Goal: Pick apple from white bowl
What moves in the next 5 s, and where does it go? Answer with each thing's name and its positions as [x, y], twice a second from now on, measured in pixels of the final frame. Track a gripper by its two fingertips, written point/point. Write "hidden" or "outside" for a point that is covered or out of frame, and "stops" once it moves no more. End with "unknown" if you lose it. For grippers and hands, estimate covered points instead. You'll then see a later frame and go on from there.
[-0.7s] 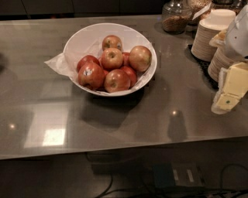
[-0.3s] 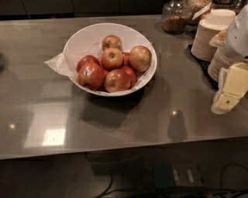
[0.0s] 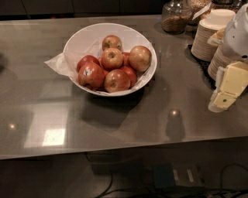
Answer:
robot gripper: [212, 109]/[208, 41] [186, 100]/[182, 38] [172, 95]/[167, 35] [166, 91]/[163, 31] [160, 83]/[161, 26] [154, 79]/[156, 26] [149, 77]/[151, 30] [144, 76]/[146, 36] [140, 76]/[140, 38] [137, 76]/[136, 39] [136, 73]/[136, 46]

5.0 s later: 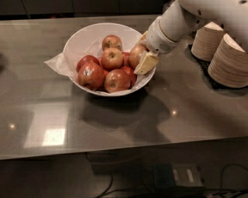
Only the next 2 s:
red-yellow apple: [140, 58] [140, 58] [141, 55] [143, 51] [144, 47]
robot gripper: [136, 73]/[136, 46] [136, 72]/[136, 47] [137, 70]/[137, 45] [139, 66]/[138, 41] [141, 63]/[139, 37]

